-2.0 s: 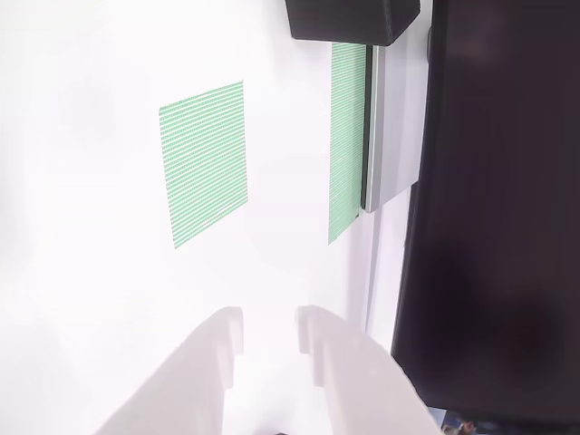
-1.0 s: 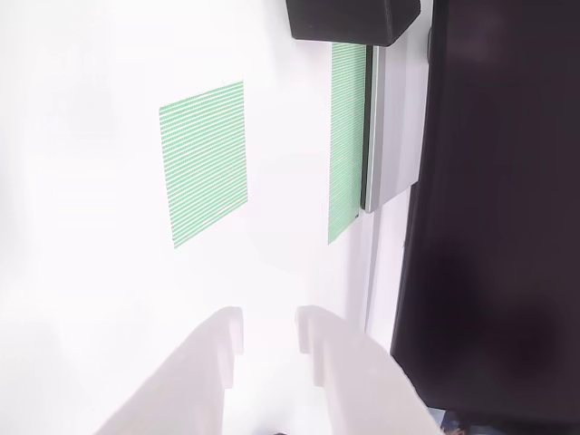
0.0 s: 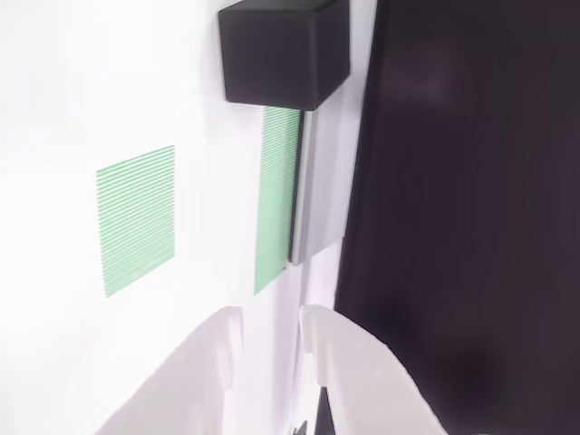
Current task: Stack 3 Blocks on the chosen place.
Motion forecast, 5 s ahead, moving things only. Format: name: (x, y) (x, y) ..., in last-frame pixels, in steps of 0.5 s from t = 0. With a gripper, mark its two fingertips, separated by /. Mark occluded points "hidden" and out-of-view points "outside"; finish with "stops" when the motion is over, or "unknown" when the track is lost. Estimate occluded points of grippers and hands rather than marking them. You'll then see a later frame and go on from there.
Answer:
black rounded cube: (285, 53) (253, 36) (318, 59) (400, 129) (407, 192) (411, 267) (377, 284) (363, 284) stops
white gripper: (239, 308)/(303, 306) (239, 308)/(404, 301) (239, 308)/(492, 306) (239, 308)/(526, 311) (239, 308)/(529, 311) (239, 308)/(530, 312) (239, 308)/(517, 309) (237, 308)/(494, 305) (236, 308)/(488, 304) stops

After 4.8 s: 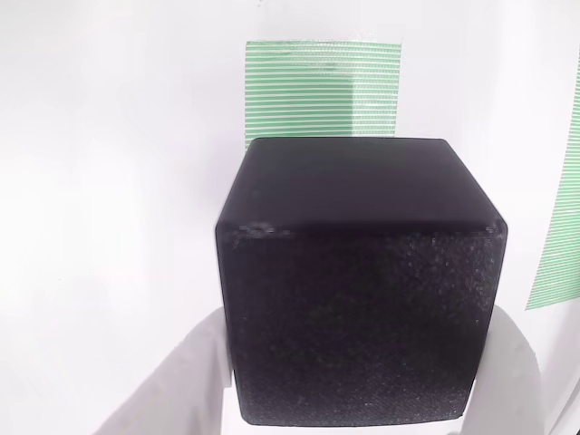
black rounded cube: (361, 281) (361, 281) (361, 281) (372, 271) (313, 272) (190, 285) (170, 426) hidden hidden hidden hidden
black rounded cube: hidden hidden hidden hidden hidden hidden (325, 128) (310, 178) (297, 222) (282, 235) (290, 245)
white gripper: (236, 308)/(488, 304) (236, 308)/(488, 304) (236, 308)/(488, 304) (239, 307)/(508, 306) (239, 307)/(520, 308) stops

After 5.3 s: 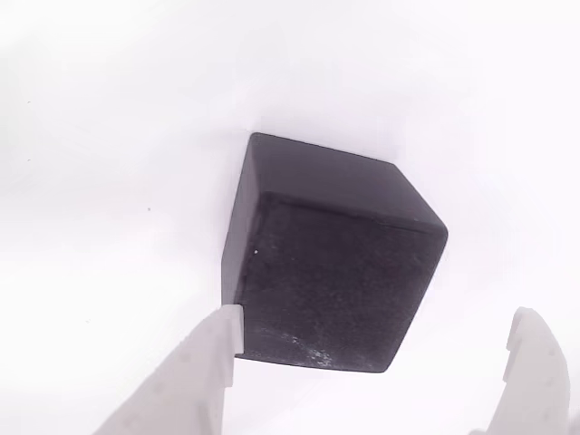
black rounded cube: (331, 255) (371, 256) (411, 258) (412, 263) (402, 269) (392, 275) (387, 289) (368, 287) (362, 285) stops
white gripper: (239, 306)/(520, 308) (239, 306)/(522, 309) (239, 306)/(524, 309) (239, 306)/(529, 310) (239, 306)/(533, 311) (239, 306)/(538, 312) (239, 306)/(529, 310) (237, 306)/(496, 304) (236, 306)/(490, 304) stops

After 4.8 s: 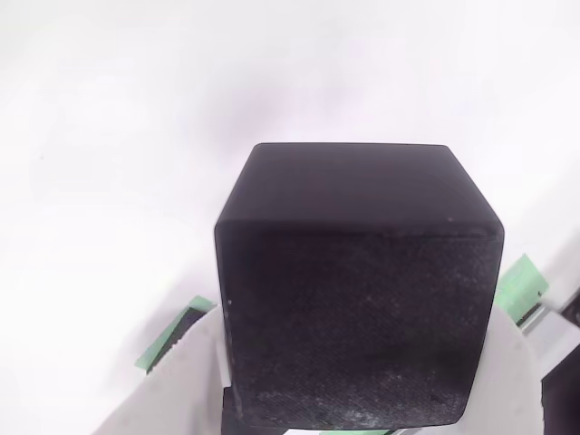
black rounded cube: (222, 382) (251, 265) (280, 203) (310, 140) (328, 159) (333, 155) (330, 165) (328, 170) (328, 170) (334, 167) (399, 115)
black rounded cube: (359, 284) (359, 284) (359, 284) (359, 284) (359, 284) (359, 284) (358, 281) (358, 280) (358, 280) (363, 271) (429, 200)
white gripper: (235, 306)/(487, 304) (235, 306)/(487, 304) (235, 306)/(487, 304) (235, 306)/(487, 304) (235, 306)/(487, 304) (235, 306)/(487, 304) (235, 306)/(487, 304) (235, 306)/(487, 304) (235, 306)/(487, 304) (238, 306)/(496, 304) (239, 306)/(502, 305)

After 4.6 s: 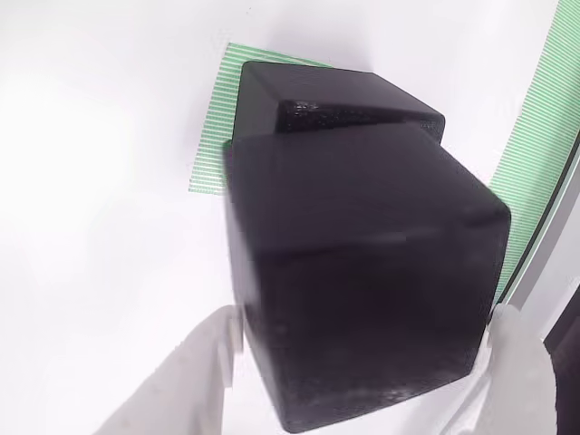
black rounded cube: (335, 166) (415, 103) (494, 40) (542, 2) hidden hidden hidden hidden hidden hidden hidden
black rounded cube: (364, 268) (445, 183) (525, 97) (574, 45) hidden hidden hidden hidden hidden hidden hidden
black sharp-edged cube with seam: hidden hidden hidden (280, 266) (309, 189) (339, 112) (363, 138) (382, 231) (371, 241) (360, 250) (355, 254)
white gripper: (238, 306)/(498, 304) (239, 306)/(502, 305) (239, 306)/(506, 306) (239, 306)/(508, 306) (239, 306)/(508, 306) (238, 306)/(508, 306) (239, 307)/(510, 307) (239, 307)/(512, 308) (237, 307)/(503, 307) (235, 307)/(494, 305) (234, 307)/(490, 304)

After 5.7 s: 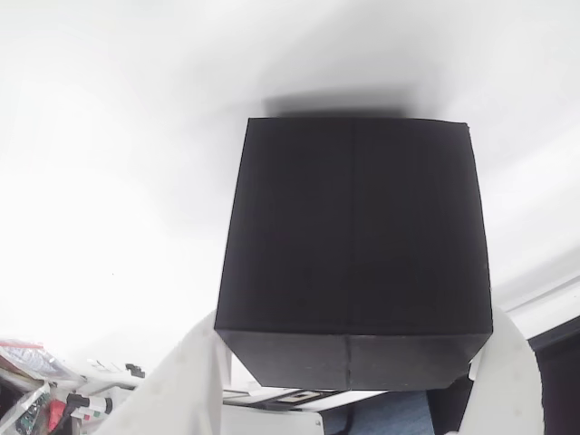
black rounded cube: hidden hidden (537, 6) (334, 26) (311, 56) (331, 86) (347, 108) (347, 98) (328, 73) (233, 29) (150, 5)
black sharp-edged cube with seam: (355, 255) (355, 255) (355, 255) (355, 255) (355, 255) (355, 255) (356, 254) (358, 248) (339, 205) (260, 130) (193, 80)
white gripper: (234, 307)/(488, 304) (234, 307)/(488, 304) (234, 307)/(488, 304) (234, 307)/(488, 304) (234, 307)/(488, 304) (234, 307)/(488, 304) (234, 307)/(488, 304) (237, 306)/(504, 305) (239, 306)/(527, 309) (240, 306)/(405, 309) (240, 306)/(280, 308)

